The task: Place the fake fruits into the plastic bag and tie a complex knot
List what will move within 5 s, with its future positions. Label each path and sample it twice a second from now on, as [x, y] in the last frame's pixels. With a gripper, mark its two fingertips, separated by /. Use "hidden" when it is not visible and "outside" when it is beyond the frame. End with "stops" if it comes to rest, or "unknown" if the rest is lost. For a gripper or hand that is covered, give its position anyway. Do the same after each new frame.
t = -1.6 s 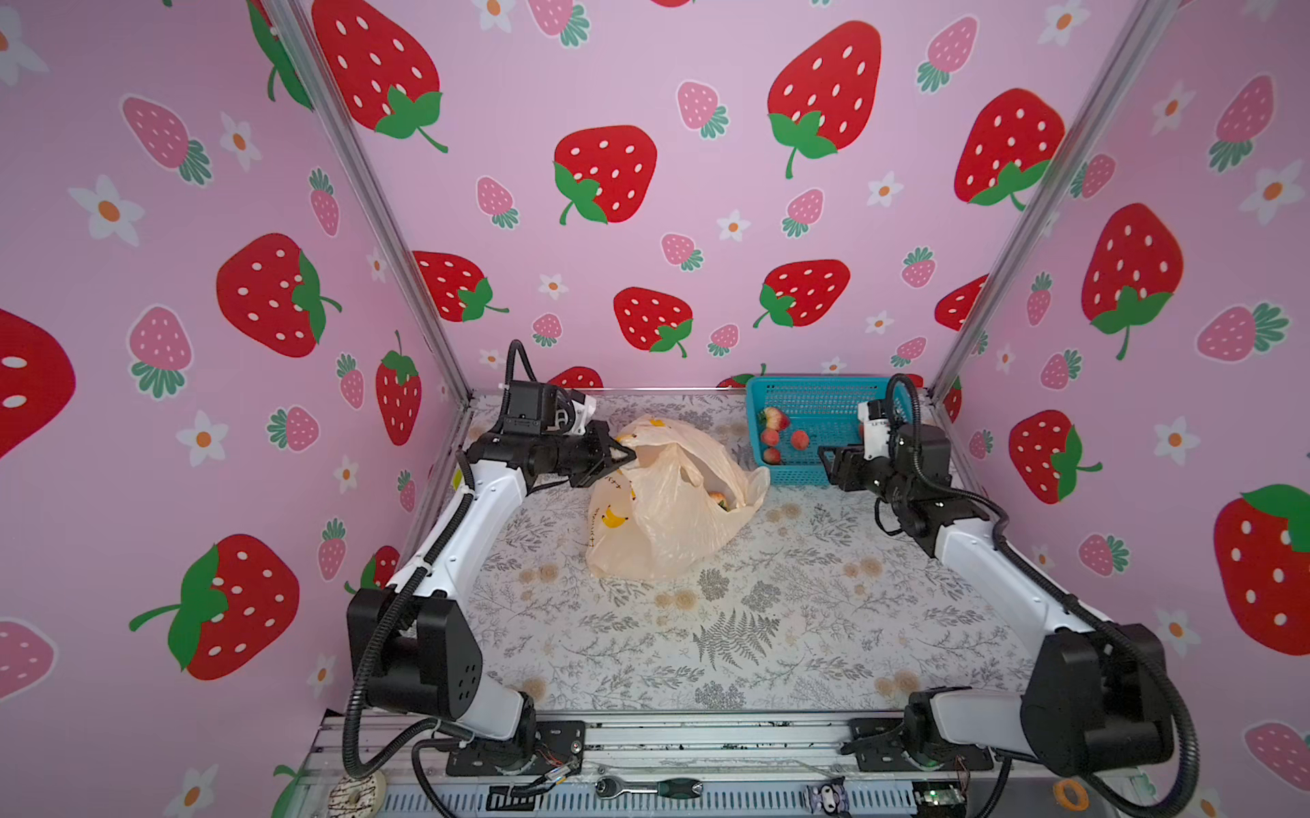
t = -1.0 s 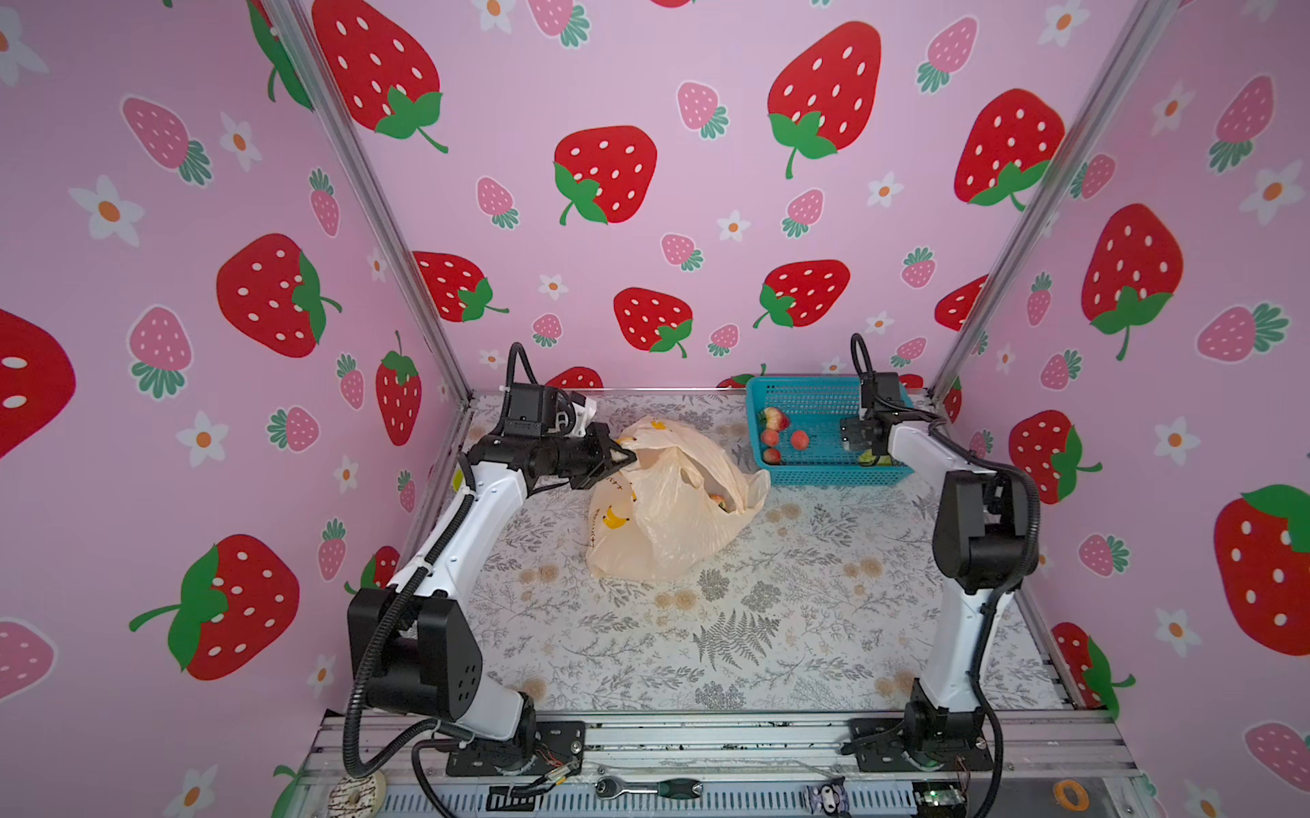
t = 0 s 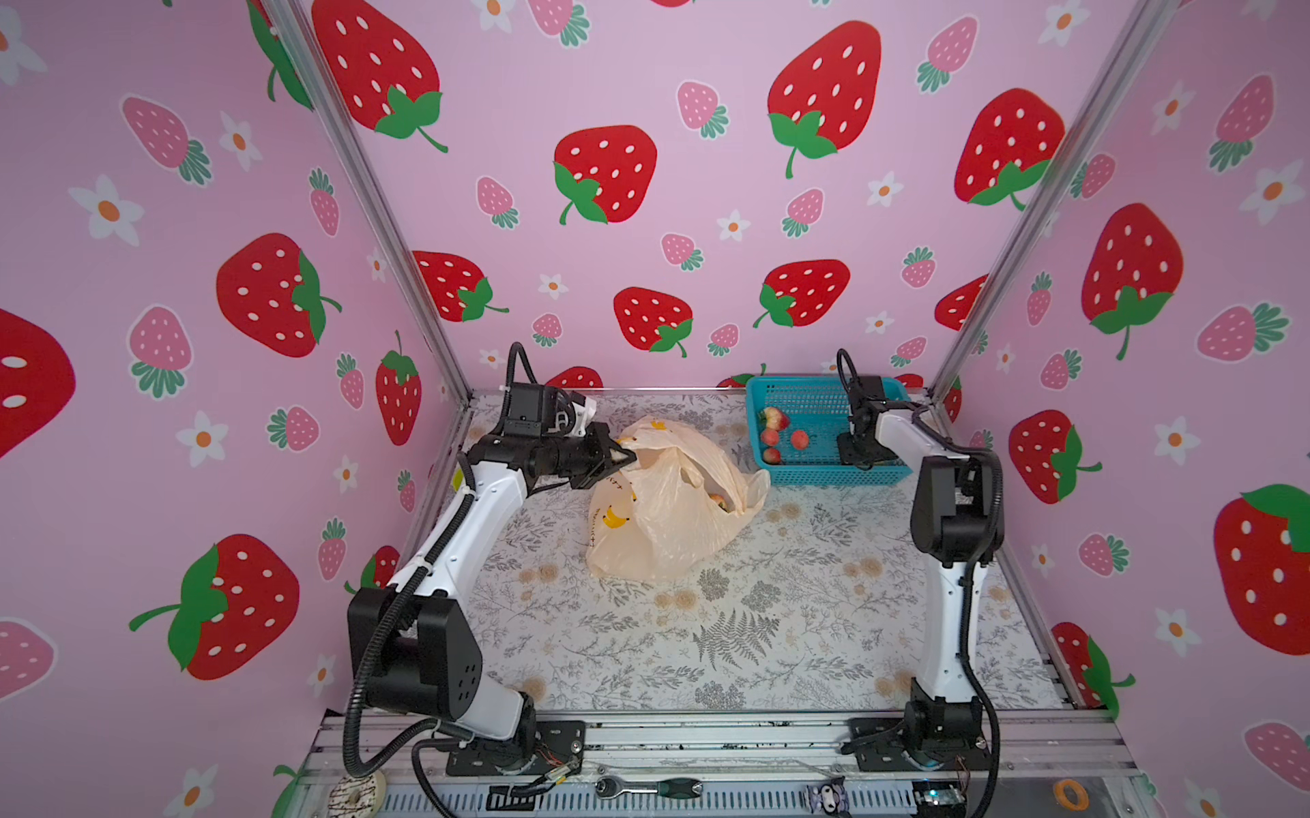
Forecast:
green fake fruit: hidden hidden [809, 450] [749, 517] [729, 484] [721, 482] [707, 487] hidden hidden hidden hidden
robot's right gripper: [851, 454]/[881, 452] [833, 426]/[857, 427] [793, 444]/[813, 442] [731, 518]/[745, 508] [715, 468]/[730, 460] [712, 466]/[729, 468] [687, 477]/[705, 479] [700, 473]/[725, 475] [710, 510]/[723, 497] [793, 472]/[818, 470] [862, 398]/[900, 404]

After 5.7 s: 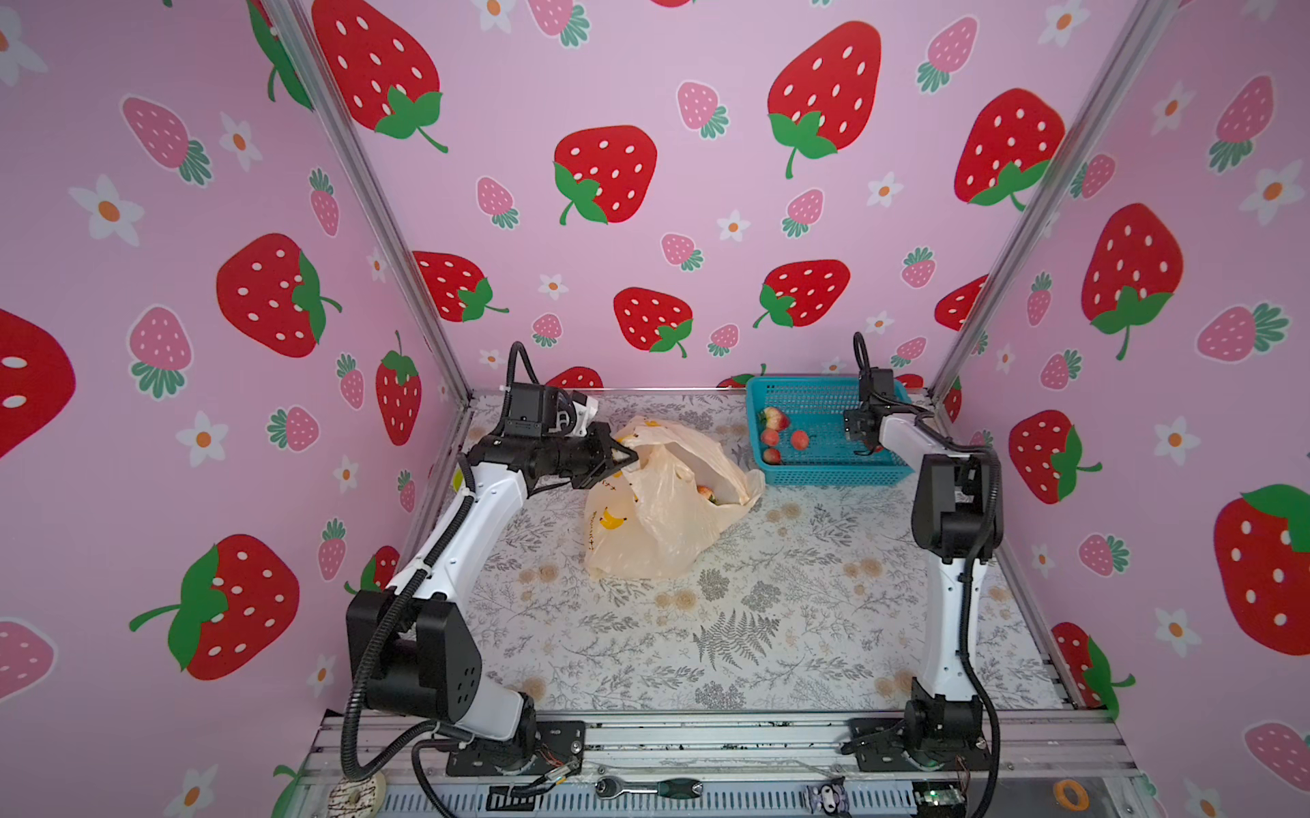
red and yellow fake fruit: hidden hidden hidden [794, 493] [744, 482] [717, 472] [703, 472] [693, 481] [693, 487] stops
robot's right gripper: [861, 420]/[897, 421] [853, 426]/[879, 428] [828, 408]/[849, 412] [778, 490]/[795, 488] [719, 498]/[733, 490] [708, 466]/[727, 467] [684, 466]/[702, 466] [676, 474]/[700, 471] [696, 482]/[719, 475] [740, 523]/[755, 509] [794, 415]/[821, 415]

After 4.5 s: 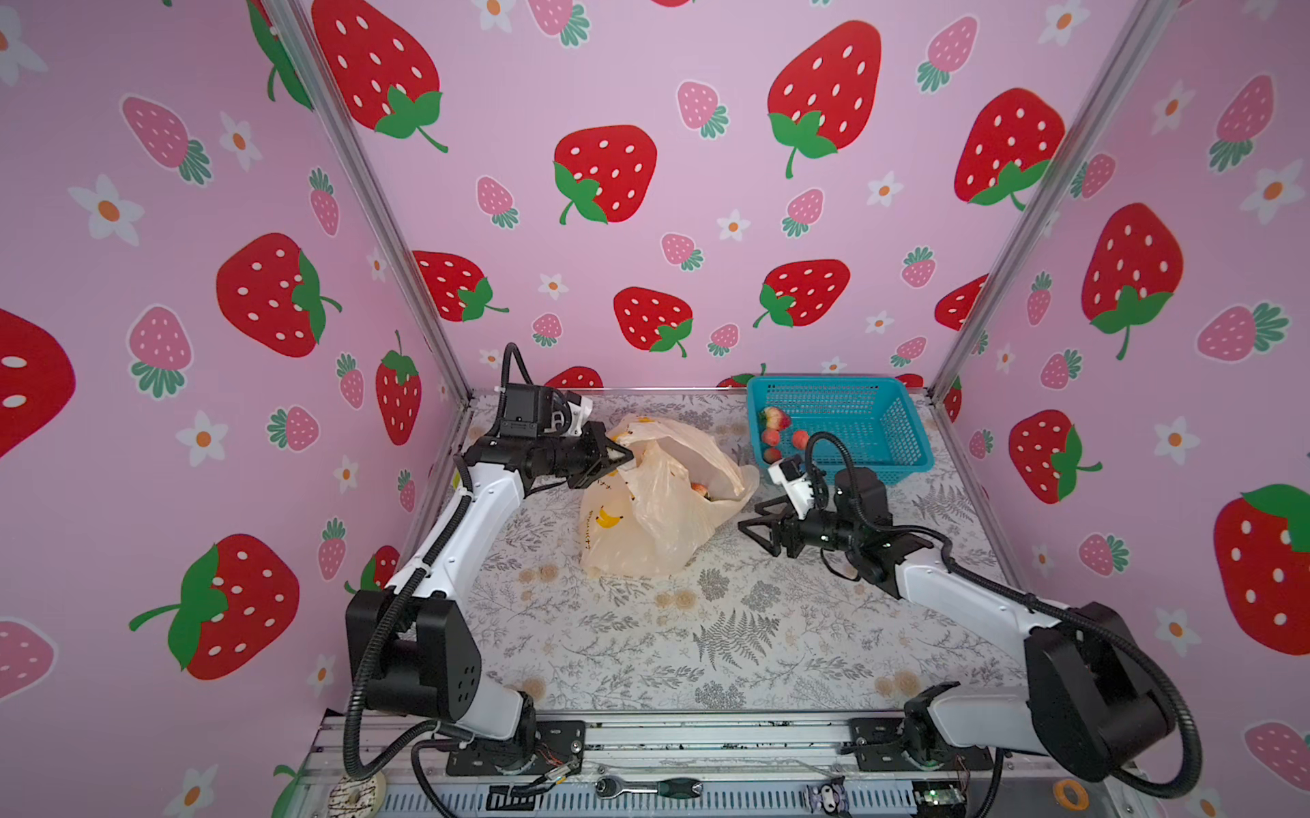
red and yellow fake fruit: [774, 419] [774, 419] [774, 419] hidden hidden hidden [778, 511] [735, 521] [718, 474] [692, 472] [684, 476]
robot's right gripper: [740, 523]/[755, 509] [794, 416]/[821, 416] [777, 407]/[803, 402] [763, 414]/[787, 407] [770, 412]/[792, 407] [775, 406]/[796, 402] [780, 444]/[800, 442] [722, 519]/[737, 511] [707, 458]/[723, 458] [679, 460]/[696, 460] [674, 465]/[698, 462]

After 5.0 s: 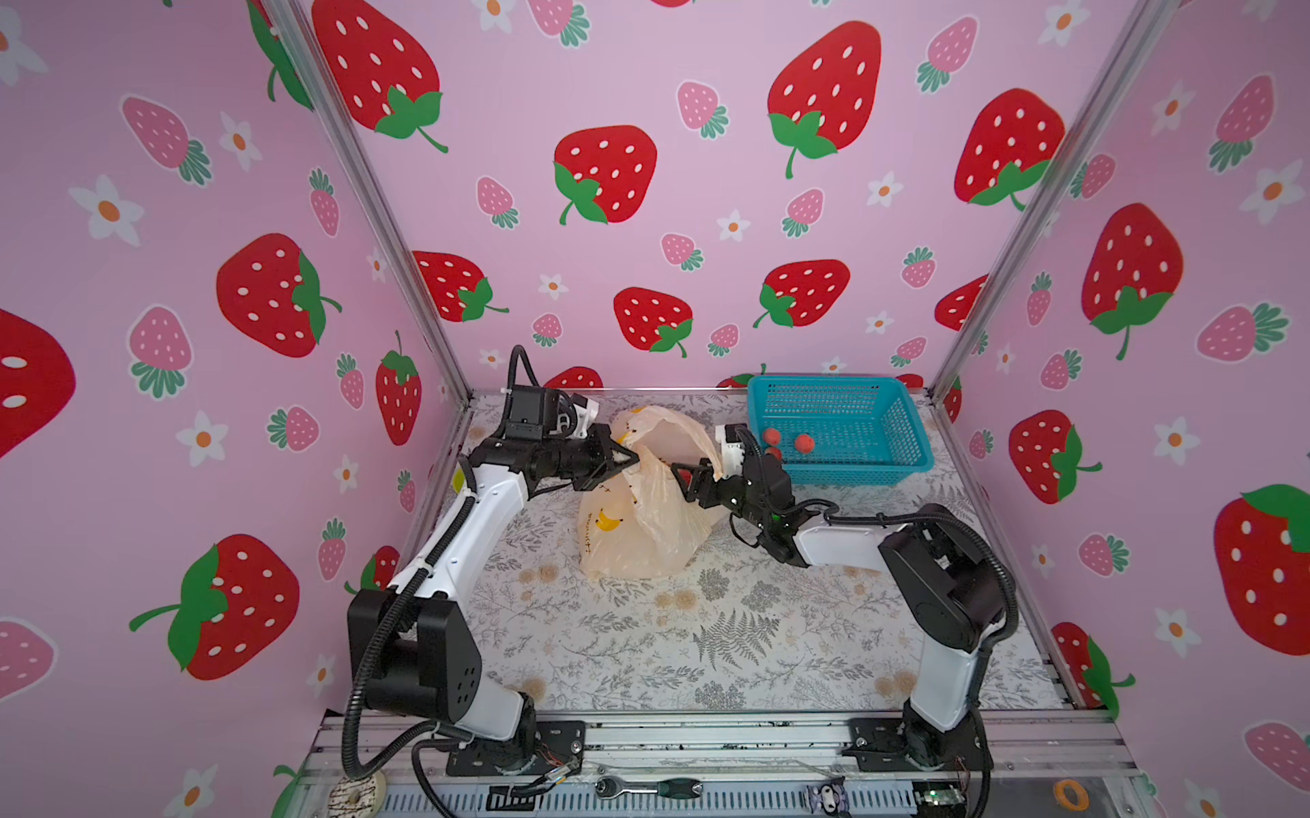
small fake peach: [772, 438] [772, 438] [772, 438] [772, 438] [772, 438] [772, 438] hidden [786, 411] [775, 455] [728, 495] [722, 495]
robot's right gripper: [674, 465]/[698, 462] [693, 499]/[711, 486] [765, 497]/[785, 485] [785, 414]/[809, 414] [768, 429]/[789, 431] [765, 434]/[785, 435] [768, 436]/[781, 436] [784, 400]/[795, 399] [770, 472]/[780, 469] [718, 490]/[726, 487] [697, 464]/[708, 465]

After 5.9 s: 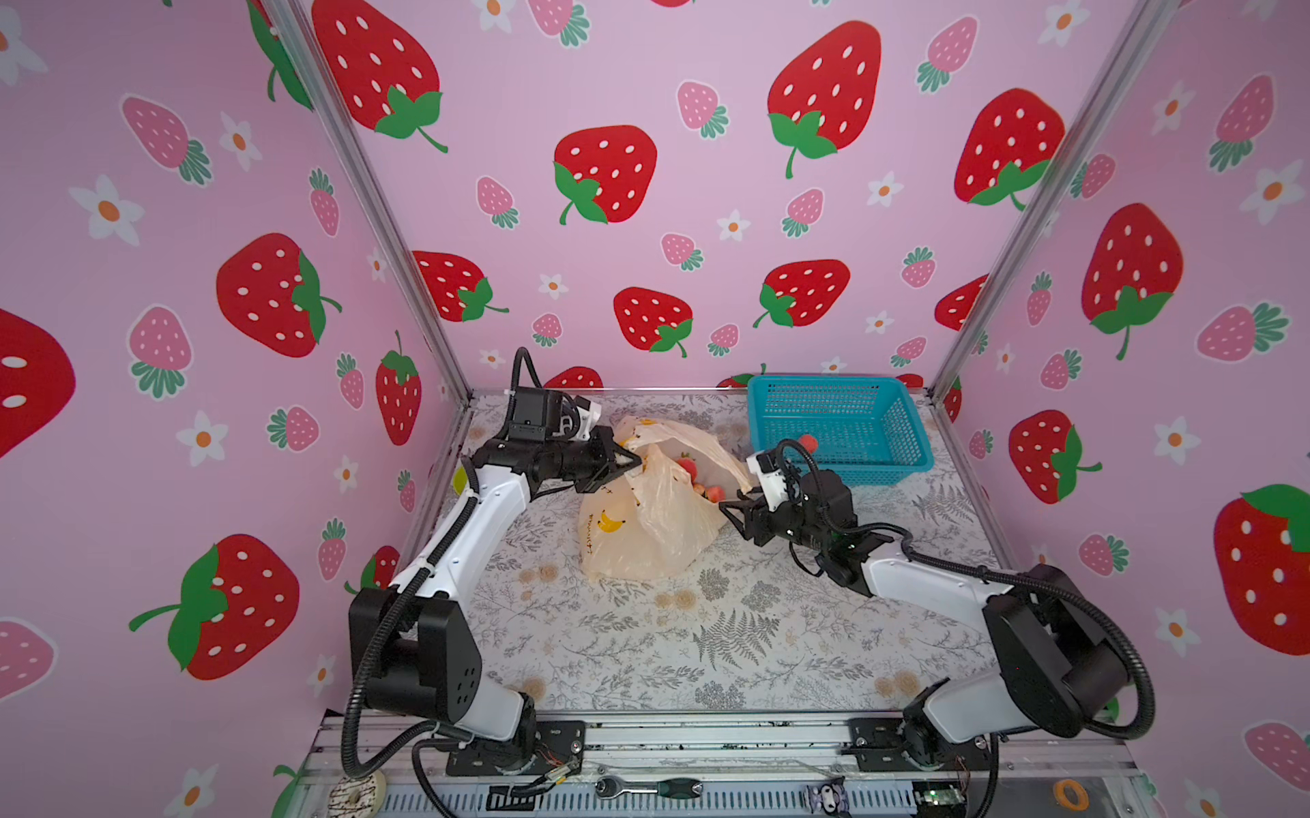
red and yellow fake fruit: [684, 470] [684, 470] [684, 470] [694, 499] [692, 502] [694, 499] hidden [692, 497] stops
small fake peach: [712, 495] [712, 495] [712, 495] [702, 536] [695, 536] [698, 532] [700, 532] [700, 533] [702, 531] stops
robot's left gripper: [641, 461]/[641, 461] [641, 461]/[641, 461] [640, 461]/[640, 461] [613, 451]/[622, 443] [610, 458]/[636, 459] [660, 488]/[680, 502] [646, 471]/[668, 492] [650, 470]/[650, 470] [650, 471]/[675, 487] [637, 472]/[656, 489] [638, 480]/[639, 481]
robot's right gripper: [719, 505]/[734, 495] [744, 490]/[773, 467] [732, 462]/[733, 461] [718, 485]/[718, 485] [717, 477]/[717, 477] [732, 464]/[732, 464] [740, 463]/[740, 463] [748, 458]/[748, 458] [756, 451]/[756, 451] stops

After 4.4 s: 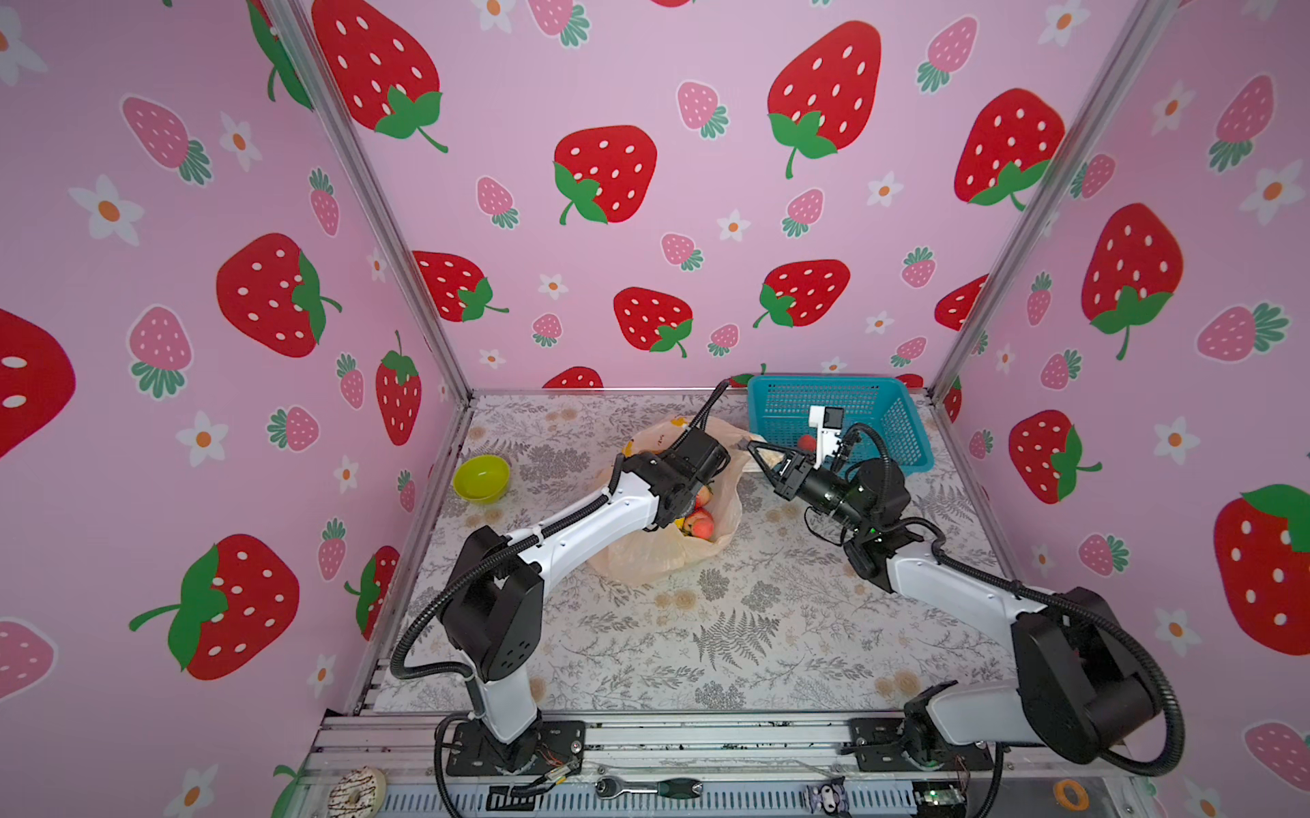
cream plastic bag: [663, 503] [663, 503] [670, 499] [676, 498] [691, 500] [688, 500] [688, 503] [690, 503] [692, 505] [692, 505] [705, 494]
red and yellow fake fruit: [696, 495] [696, 495] [707, 494] [716, 500] [722, 520] [721, 514] [716, 509] [717, 509] [719, 509] [720, 507] [734, 499]
yellow fake bananas: [673, 517] hidden hidden [689, 506] [693, 514] [693, 513] [692, 517] [696, 521] [696, 519] [694, 516] [711, 507]
robot's left gripper: [640, 474]/[660, 492] [638, 481]/[640, 482] [637, 466]/[637, 466] [640, 452]/[641, 452] [642, 438]/[642, 438] [607, 453]/[623, 451] [625, 469]/[655, 474] [661, 454]/[701, 478] [661, 436]/[690, 459] [669, 443]/[692, 463] [692, 451]/[692, 452]
robot's right gripper: [753, 447]/[753, 447] [754, 450]/[754, 450] [766, 441]/[766, 441] [782, 427]/[782, 427] [779, 421]/[779, 421] [746, 431]/[746, 431] [742, 431]/[742, 431] [747, 426]/[747, 426] [759, 428]/[759, 428] [765, 429]/[765, 429] [779, 428]/[779, 428]

